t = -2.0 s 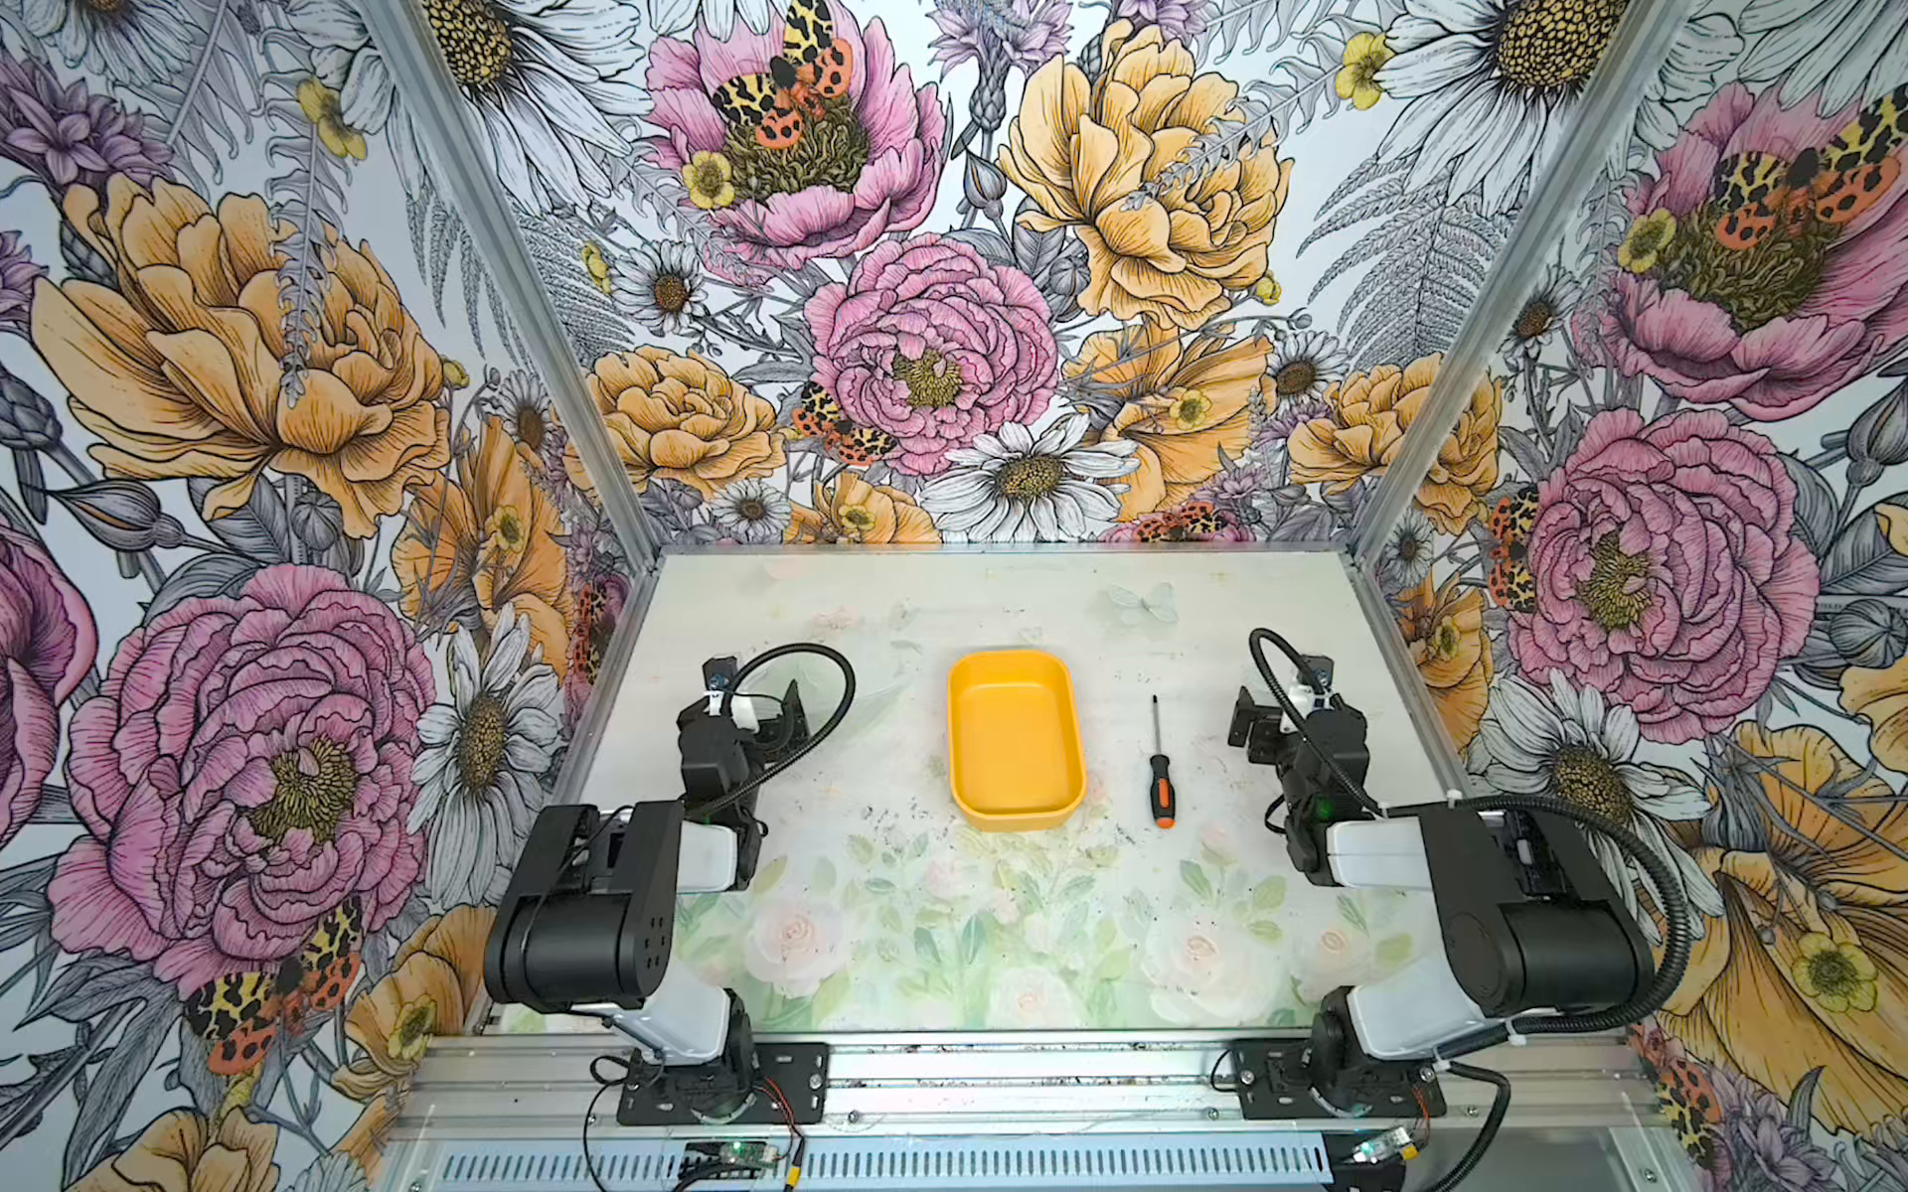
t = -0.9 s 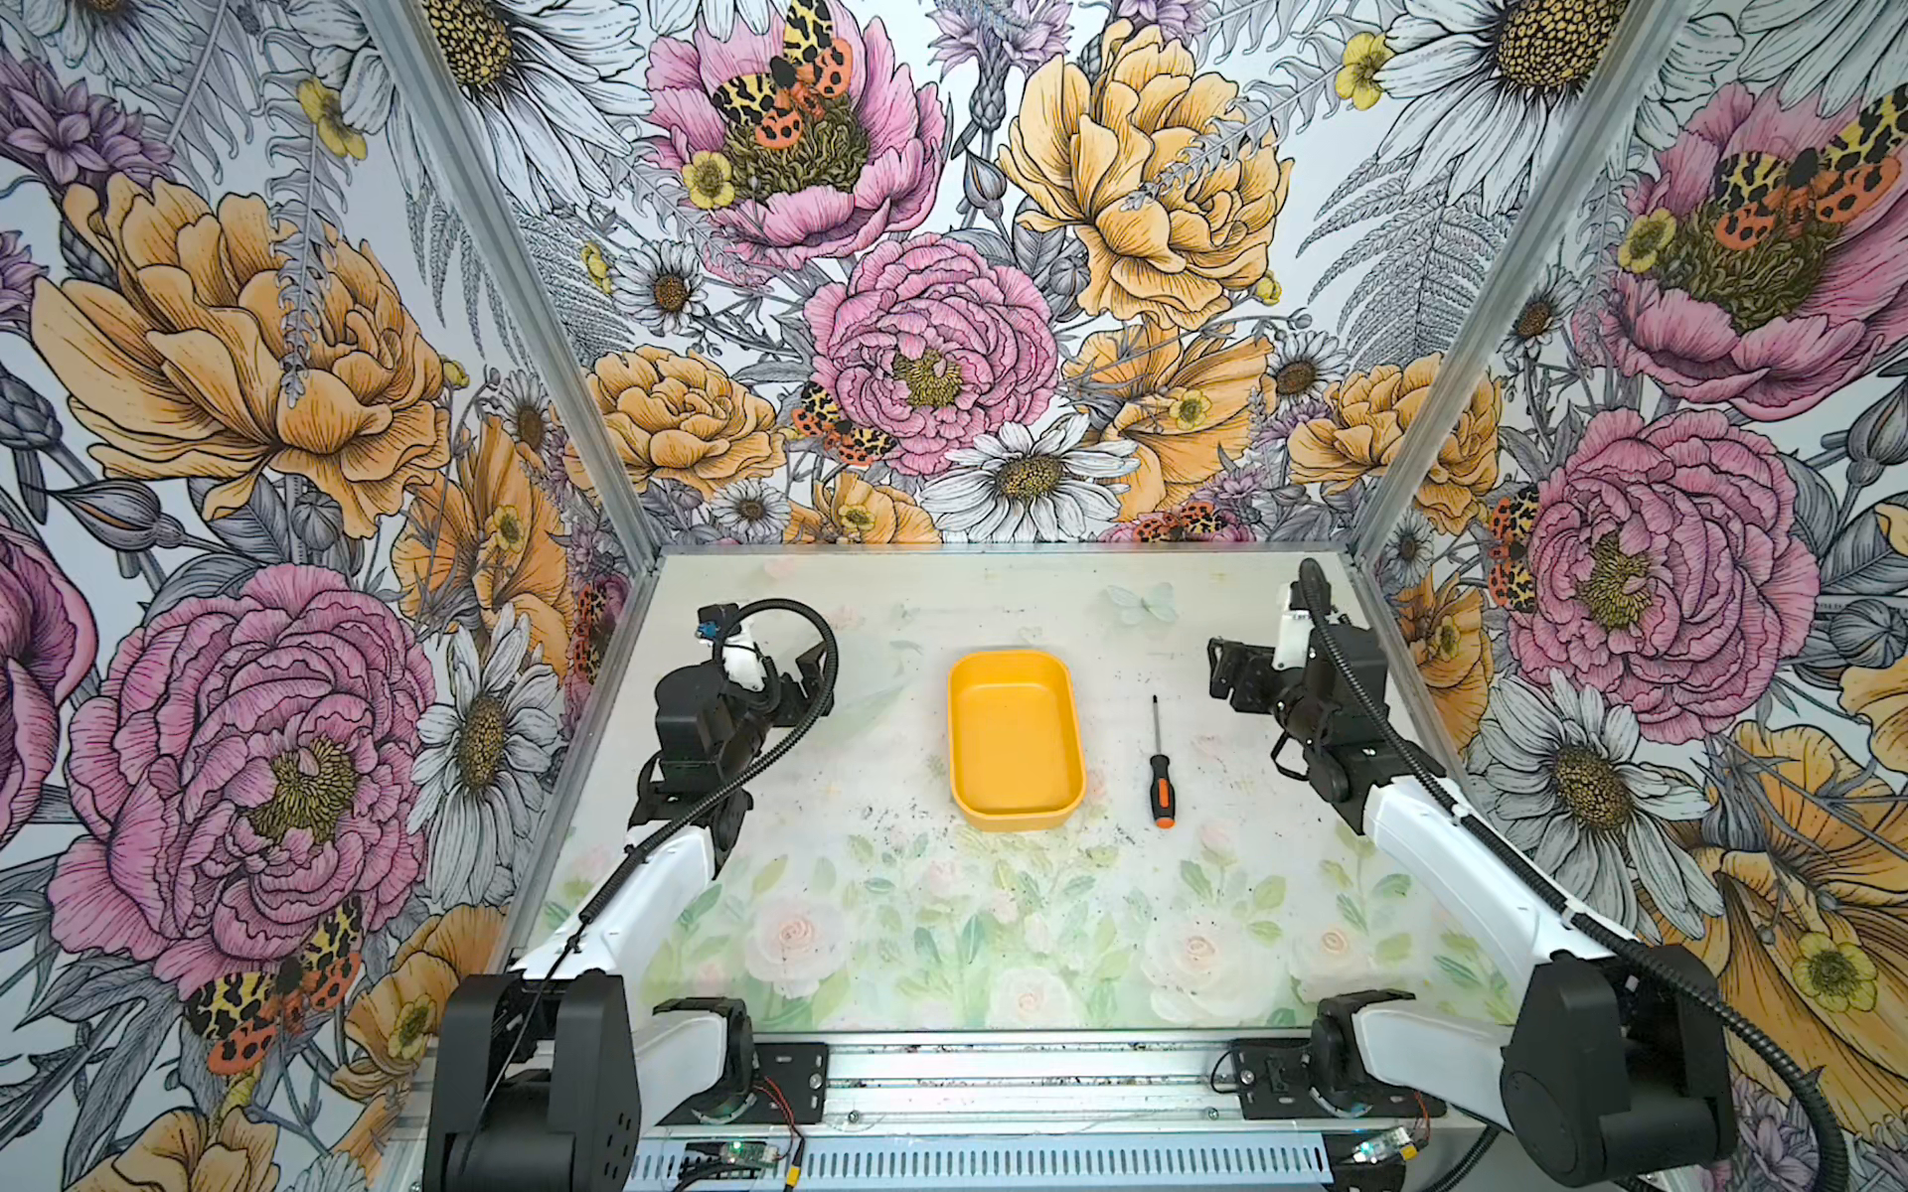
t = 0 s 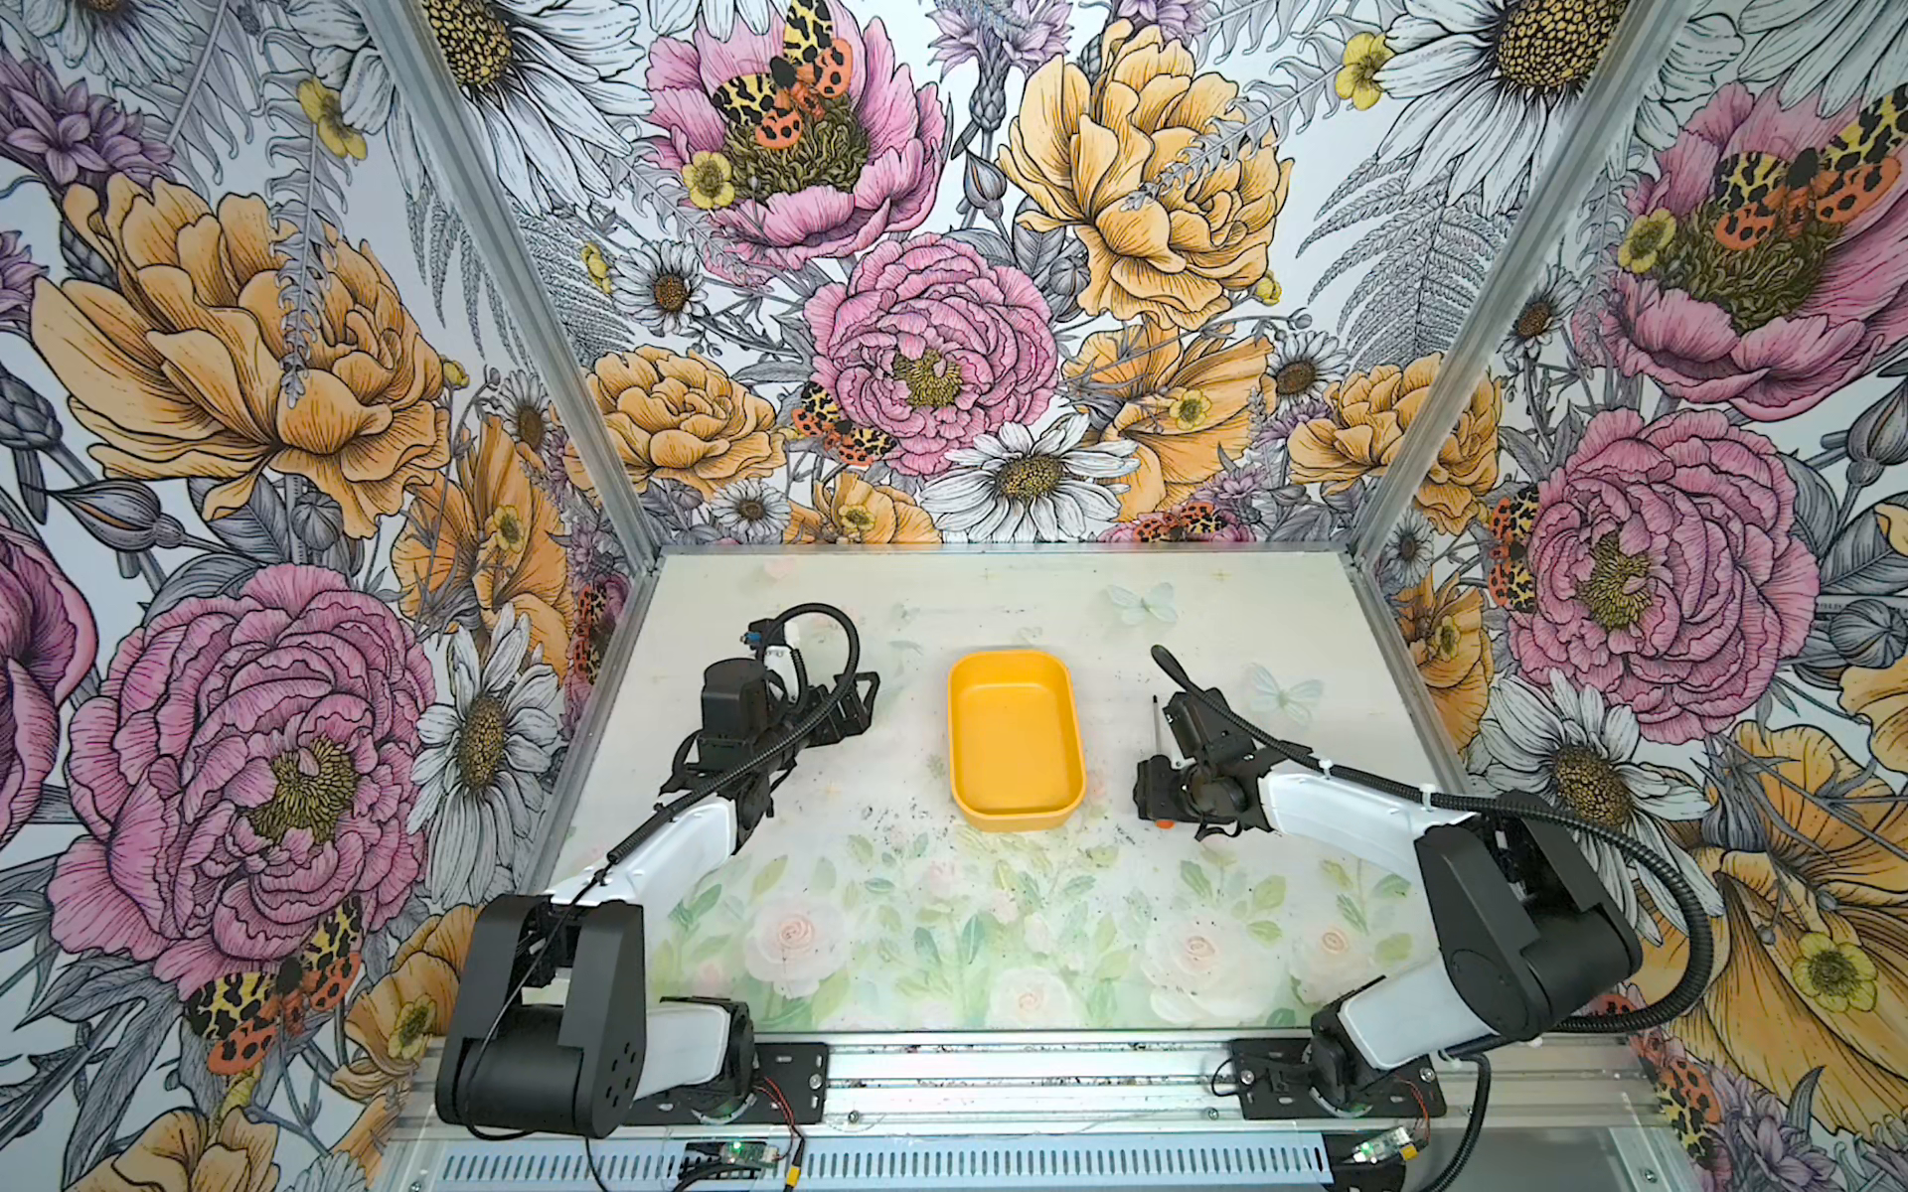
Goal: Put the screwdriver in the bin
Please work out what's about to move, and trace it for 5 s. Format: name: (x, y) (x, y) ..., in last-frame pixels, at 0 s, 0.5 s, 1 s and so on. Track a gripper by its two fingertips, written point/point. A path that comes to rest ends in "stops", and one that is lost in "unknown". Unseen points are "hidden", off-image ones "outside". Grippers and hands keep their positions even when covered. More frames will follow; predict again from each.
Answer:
screwdriver with black and orange handle: (1160, 766) (1160, 766) (1141, 706) (1057, 611) (1005, 668) (1011, 707) (1019, 735) (1020, 746) stops
right gripper: (1139, 787)/(1175, 781) (1151, 790)/(1172, 787) (1131, 732)/(1153, 729) (1045, 635)/(1069, 632) (996, 697)/(1017, 694) (999, 736)/(1022, 733) (1007, 762)/(1028, 759) (1007, 773)/(1029, 770) stops

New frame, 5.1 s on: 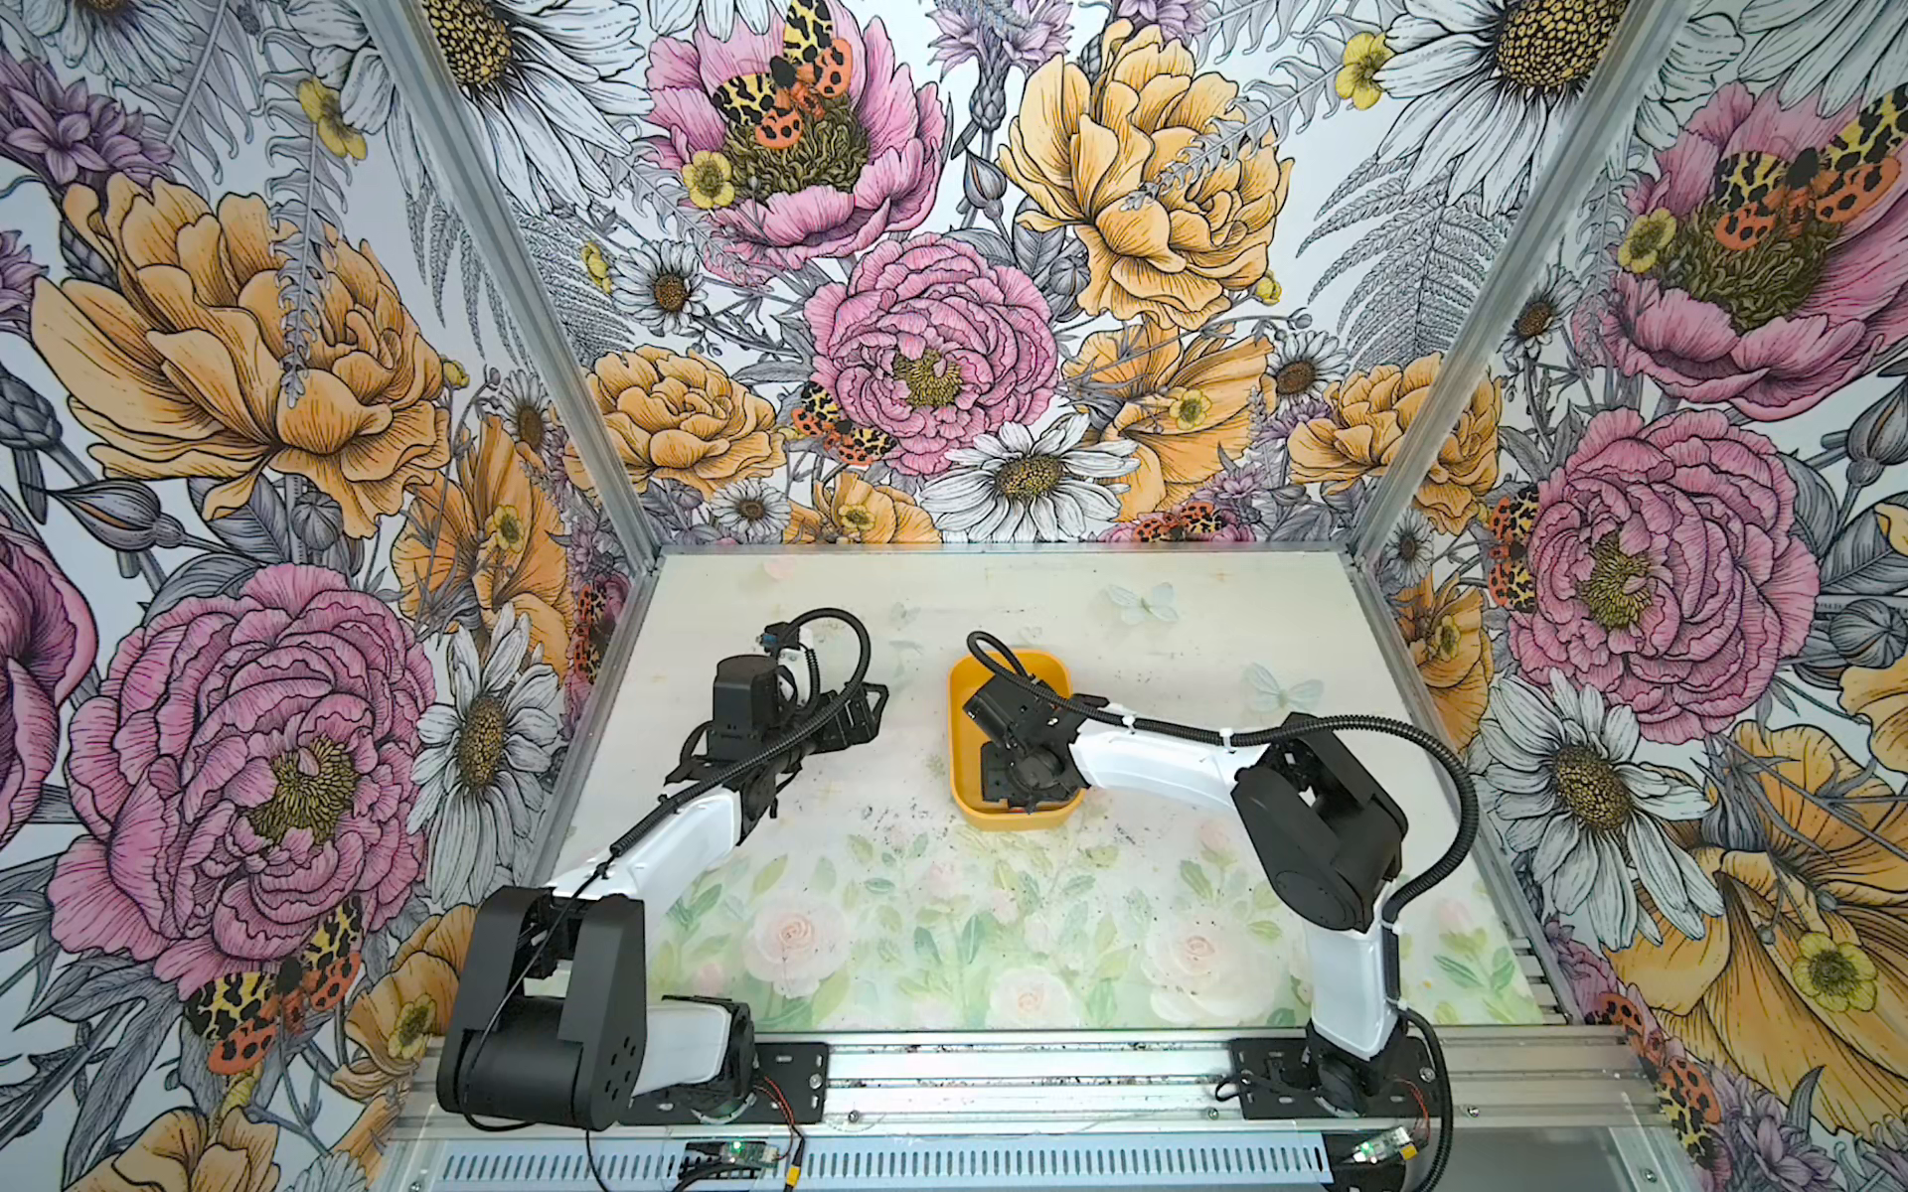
left gripper: (850, 682)/(886, 685) (851, 683)/(886, 687) (853, 685)/(888, 691) (856, 688)/(891, 691) (847, 676)/(882, 676) (832, 680)/(870, 673) (816, 674)/(861, 665) (801, 685)/(850, 673) (772, 687)/(825, 672) (755, 697)/(806, 682) (757, 700)/(811, 685)
right gripper: (993, 775)/(1037, 772) (992, 761)/(1035, 758) (996, 733)/(1035, 730) (1049, 727)/(1085, 721) (1166, 691)/(1201, 691) (1226, 692)/(1264, 698) (1249, 706)/(1291, 712) stops

